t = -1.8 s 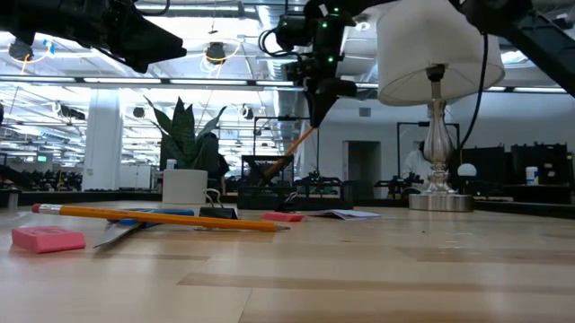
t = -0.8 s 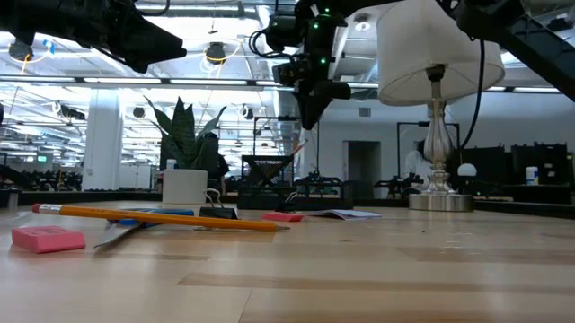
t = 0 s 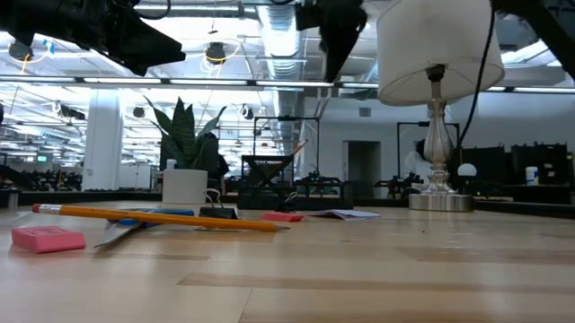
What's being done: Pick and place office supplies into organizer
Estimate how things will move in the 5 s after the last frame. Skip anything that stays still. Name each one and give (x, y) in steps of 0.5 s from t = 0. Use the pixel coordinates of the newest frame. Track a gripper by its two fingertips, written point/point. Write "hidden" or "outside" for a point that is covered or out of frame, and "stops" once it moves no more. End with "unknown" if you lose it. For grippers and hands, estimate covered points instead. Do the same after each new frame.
robot's left gripper: (186, 56)/(182, 48) (172, 82)/(167, 70) (144, 76)/(133, 61) (122, 93)/(110, 78) (102, 94)/(81, 75) (88, 128)/(62, 114) (43, 142)/(2, 126) (53, 144)/(20, 134) (48, 165)/(16, 158) (44, 188)/(10, 184) (44, 210)/(9, 210)
robot's right gripper: (331, 80)/(331, 81) (378, 70)/(375, 72) (416, 104)/(414, 106) (416, 104)/(415, 105) (421, 116)/(422, 116) (416, 117)/(415, 116) (409, 111)/(409, 110) stops

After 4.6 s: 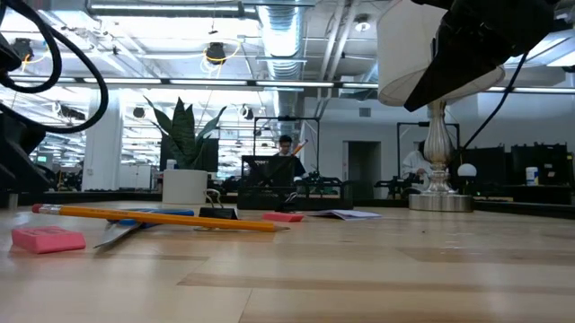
yellow pencil: (160, 218) (160, 218) (160, 218) (160, 218) (160, 218) (160, 218) (162, 219) (162, 219) (162, 218) (165, 192) (168, 167)
robot's left gripper: (42, 191)/(7, 188) (48, 211)/(13, 211) (60, 222)/(26, 223) (75, 223)/(44, 224) (81, 225)/(51, 226) (78, 228)/(57, 228) (76, 228)/(60, 228) (71, 227)/(62, 227) (69, 225)/(63, 225) (76, 210)/(70, 210) (88, 179)/(83, 178)

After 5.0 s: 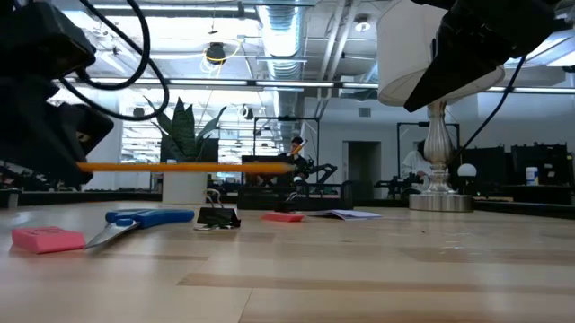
yellow pencil: (168, 167) (192, 139) (216, 112) (233, 96) (238, 100) (240, 113) (239, 132) (242, 135) (245, 135) (247, 146) (260, 150)
robot's left gripper: (88, 179)/(83, 178) (132, 147)/(129, 147) (167, 98)/(165, 99) (194, 77)/(193, 78) (201, 86)/(200, 87) (208, 92)/(207, 93) (209, 115)/(207, 116) (211, 114)/(209, 116) (222, 111)/(219, 112) (227, 120)/(224, 121) (237, 123)/(235, 125)
robot's right gripper: (407, 109)/(406, 109) (409, 111)/(408, 110) (410, 112)/(409, 111) (410, 112)/(409, 111) (408, 113)/(408, 112) (408, 124)/(408, 123) (416, 132)/(415, 131) (421, 135)/(419, 133) stops

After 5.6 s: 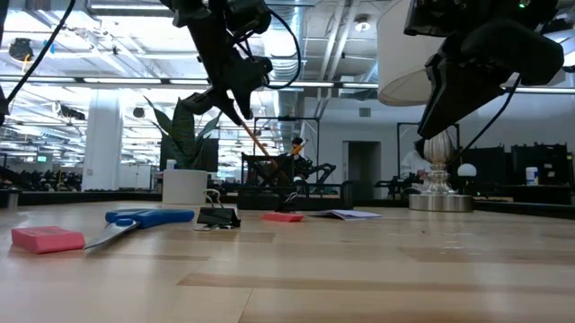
yellow pencil: (263, 151) (261, 151) (260, 151) (258, 151) (257, 151) (256, 158) (255, 162) stops
robot's left gripper: (247, 119)/(239, 124) (247, 117)/(236, 125) (243, 116)/(231, 124) (244, 116)/(232, 124) (242, 115)/(230, 123) (235, 119)/(222, 127) (230, 118)/(218, 125) (220, 90)/(211, 98) (185, 91)/(173, 85) (136, 148)/(112, 145) (139, 158)/(107, 161)
robot's right gripper: (423, 136)/(421, 135) (426, 138)/(423, 136) (425, 138)/(423, 136) (425, 137)/(423, 136) (425, 137)/(423, 136) (425, 137)/(422, 136) (423, 136)/(421, 135) (423, 136)/(421, 135) (388, 114)/(389, 114) (385, 105)/(386, 106) (385, 105)/(386, 105)

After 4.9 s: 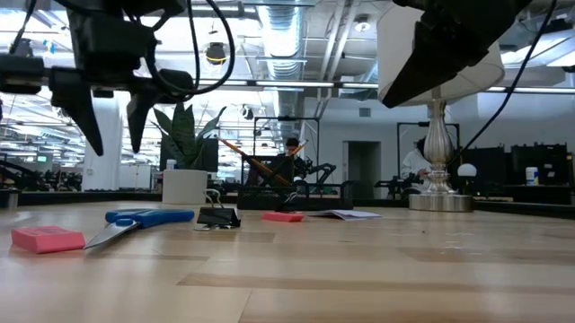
robot's left gripper: (137, 153)/(106, 155) (134, 191)/(101, 195) (139, 188)/(106, 194) (136, 203)/(102, 209) (140, 203)/(105, 209) (134, 218)/(99, 223) (136, 220)/(100, 223) (132, 221)/(96, 224) (134, 222)/(101, 225) (131, 223)/(97, 225) (124, 230)/(88, 232)

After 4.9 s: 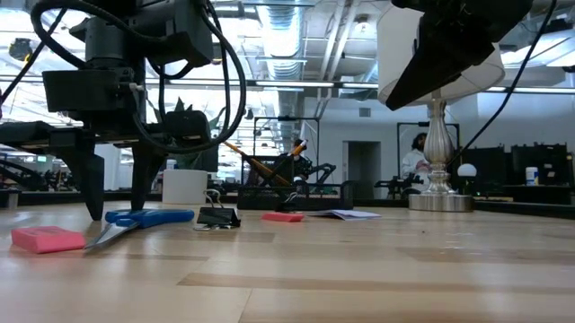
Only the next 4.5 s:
blue-handled scissors: (138, 223) (138, 223) (138, 222) (142, 221) (144, 221) (131, 218) (133, 201) (156, 170) (210, 125) (251, 94)
robot's left gripper: (127, 227)/(91, 229) (123, 231)/(87, 233) (119, 231)/(93, 232) (106, 232)/(101, 232) (106, 230)/(100, 231) (103, 217)/(96, 217) (97, 207)/(91, 208) (116, 176)/(110, 178) (180, 140)/(176, 143) (220, 93)/(217, 95)

